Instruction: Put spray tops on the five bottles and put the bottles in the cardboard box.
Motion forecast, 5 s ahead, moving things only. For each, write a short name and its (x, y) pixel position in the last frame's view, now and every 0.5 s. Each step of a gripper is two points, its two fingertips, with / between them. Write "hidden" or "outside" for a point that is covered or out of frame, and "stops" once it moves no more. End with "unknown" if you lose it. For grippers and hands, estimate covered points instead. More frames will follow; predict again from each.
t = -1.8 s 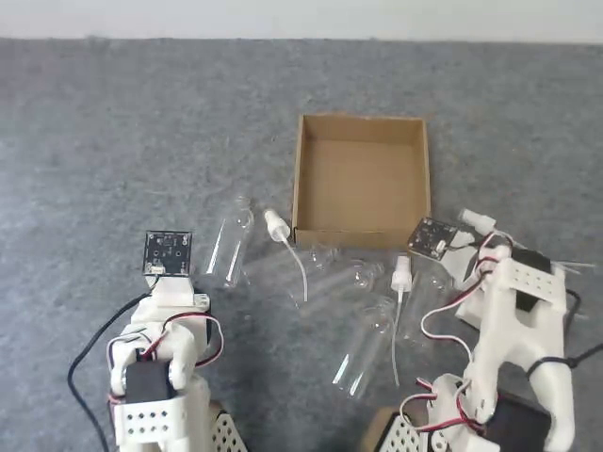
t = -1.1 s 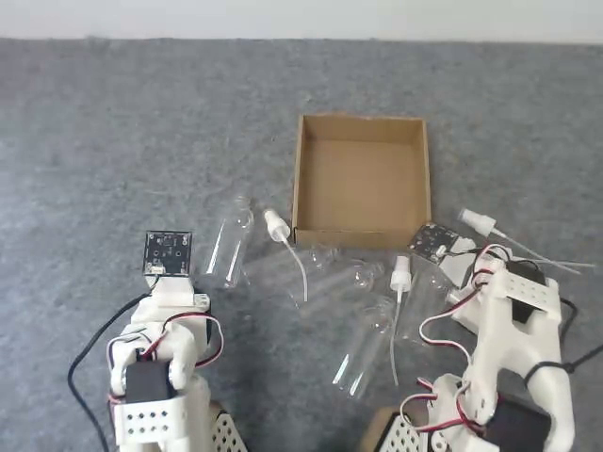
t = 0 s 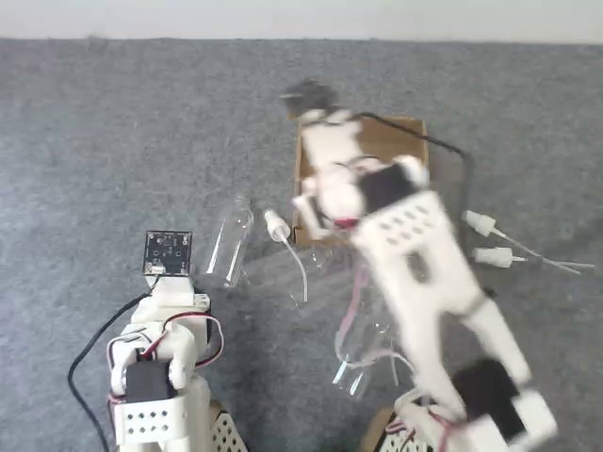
right gripper: (325, 215)/(341, 206) (253, 224)/(268, 215) (247, 220)/(272, 207) (256, 214)/(281, 199) (351, 230)/(372, 212) (477, 257)/(492, 234) (490, 267)/(506, 243) (488, 268)/(499, 247) (489, 260)/(498, 245) (468, 239)/(482, 228) (401, 219)/(417, 212)

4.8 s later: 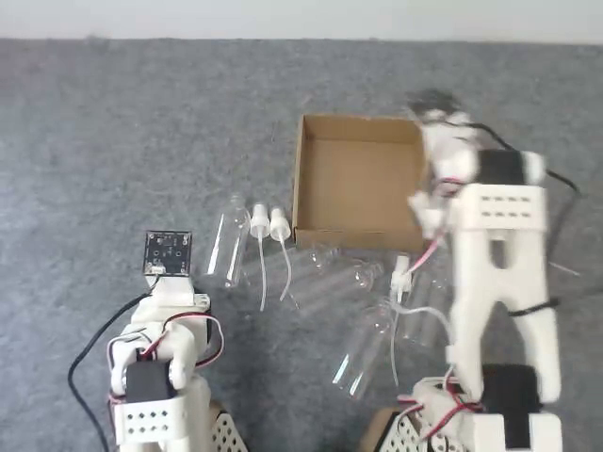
white spray top: hidden hidden (266, 232) (266, 227) (266, 221) (267, 215) stops
right gripper: (434, 219)/(450, 213) (352, 218)/(368, 210) (269, 216)/(285, 208) (307, 216)/(324, 205) (375, 216)/(393, 202) (443, 217)/(463, 199) (478, 229)/(494, 209) (482, 230)/(496, 212) (481, 227)/(493, 212) (430, 224)/(444, 214) (315, 221)/(331, 213)

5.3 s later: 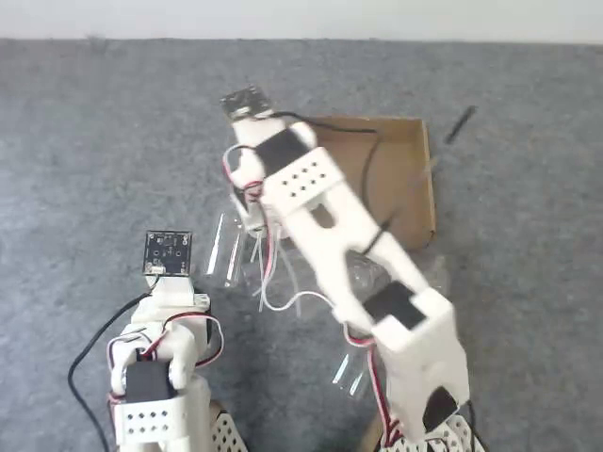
white spray top: (270, 233) (268, 223) (265, 214) (262, 204) stops
left gripper: (185, 303)/(194, 303) (185, 303)/(194, 303) (185, 303)/(194, 303) (185, 303)/(194, 303) (185, 303)/(194, 303) (185, 303)/(194, 303) (185, 303)/(194, 303) (185, 297)/(195, 297) (184, 265)/(197, 266) (184, 233)/(199, 235) (187, 205)/(206, 208)
right gripper: (253, 217)/(269, 208) (301, 241)/(325, 231) (348, 265)/(381, 255) (396, 289)/(436, 278) (431, 299)/(468, 289) (467, 308)/(500, 300) (484, 302)/(517, 292) (495, 295)/(527, 283) (497, 298)/(528, 287) (498, 302)/(529, 290) (498, 306)/(529, 293)

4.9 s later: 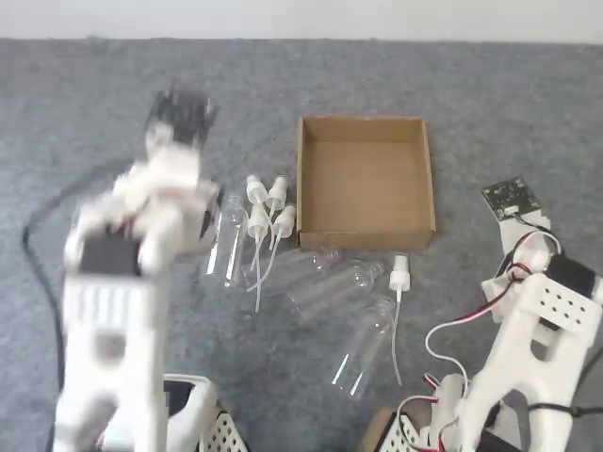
white spray top: (257, 243) (257, 243) (257, 243) (256, 246) (256, 249) (248, 250) stops
white spray top: (270, 211) (270, 211) (270, 211) (278, 209) (287, 207) stops
white spray top: (262, 204) (262, 204) (262, 204) (257, 212) (251, 220) (241, 212) hidden hidden hidden (186, 248) (186, 248)
clear plastic bottle: (228, 242) (228, 242) (228, 242) (226, 243) (223, 244) (215, 244) stops
left gripper: (184, 207)/(201, 210) (202, 197)/(226, 199) (221, 187)/(250, 188) (232, 191)/(258, 192) (242, 197)/(260, 200) (238, 189)/(255, 192) (205, 163)/(223, 165) (187, 181)/(206, 182) (181, 206)/(202, 206) (176, 231)/(197, 231) (176, 231)/(197, 231)
right gripper: (499, 305)/(530, 293) (493, 308)/(524, 295) (487, 310)/(518, 297) (485, 311)/(516, 298) (485, 311)/(516, 298) (485, 311)/(516, 298) (485, 311)/(516, 298) (491, 307)/(522, 293) (499, 303)/(532, 286) (507, 298)/(541, 280) (531, 293)/(570, 271)

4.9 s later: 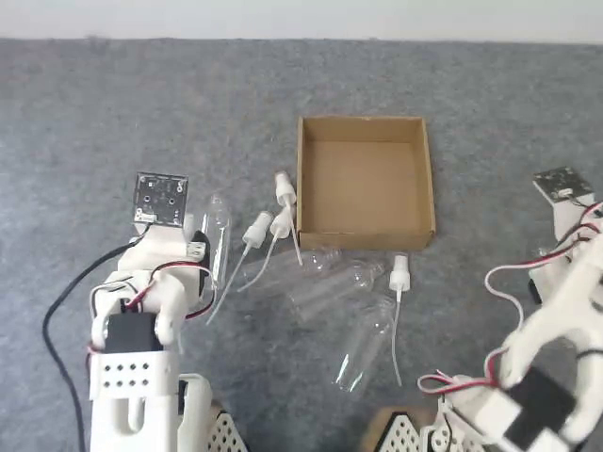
white spray top: (186, 248) (186, 248) (186, 248) (186, 248) (167, 218) (149, 189) (160, 172) (193, 163) (203, 164) (214, 169) (212, 176)
clear plastic bottle: (557, 297) (556, 301) (554, 295) (552, 287) hidden hidden hidden hidden (270, 280) stops
left gripper: (176, 231)/(197, 231) (176, 231)/(197, 231) (177, 231)/(197, 231) (177, 232)/(198, 232) (154, 200)/(182, 198) (131, 168)/(165, 165) (139, 145)/(178, 142) (169, 133)/(210, 128) (181, 133)/(220, 130) (195, 138)/(231, 135) (192, 148)/(229, 144)
right gripper: (532, 294)/(571, 272) (527, 288)/(566, 267) (524, 285)/(561, 265) (521, 282)/(556, 264) (429, 267)/(460, 246) (336, 252)/(363, 229) (281, 272)/(308, 242) (259, 298)/(286, 259) (244, 287)/(266, 246) (237, 292)/(258, 251) (237, 292)/(258, 251)

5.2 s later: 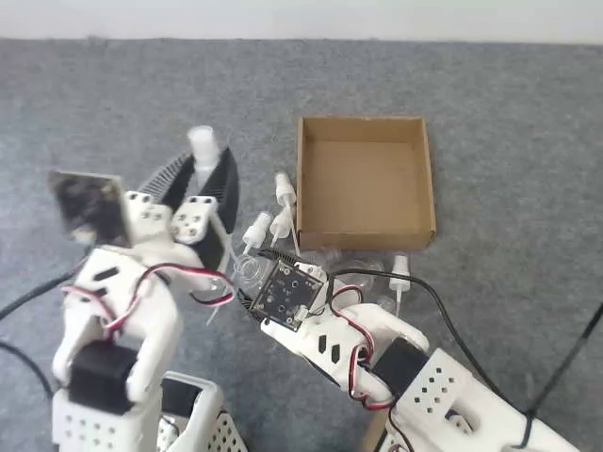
white spray top: (211, 179) (220, 186) (242, 194) (253, 250) (254, 250) (256, 250) (256, 250) (279, 225) (304, 186) (291, 149) (262, 160)
clear plastic bottle: (269, 284) (278, 285) (281, 282) (281, 282) (281, 282) (281, 282) (281, 282) (299, 261) (318, 228) (306, 193) (276, 198)
left gripper: (191, 152)/(228, 147) (202, 157)/(235, 154) (226, 165)/(261, 167) (195, 151)/(233, 152) (216, 169)/(226, 172) (244, 178)/(253, 182) (249, 181)/(257, 186) (226, 189)/(250, 196) (208, 200)/(248, 211) (223, 208)/(265, 227) (232, 209)/(279, 242)
right gripper: (237, 292)/(258, 251) (238, 283)/(263, 243) (234, 270)/(261, 234) (233, 268)/(260, 234) (233, 269)/(261, 234) (234, 269)/(262, 234) (235, 269)/(264, 234) (257, 243)/(292, 212) (279, 203)/(321, 177) (266, 169)/(309, 143) (241, 184)/(279, 158)

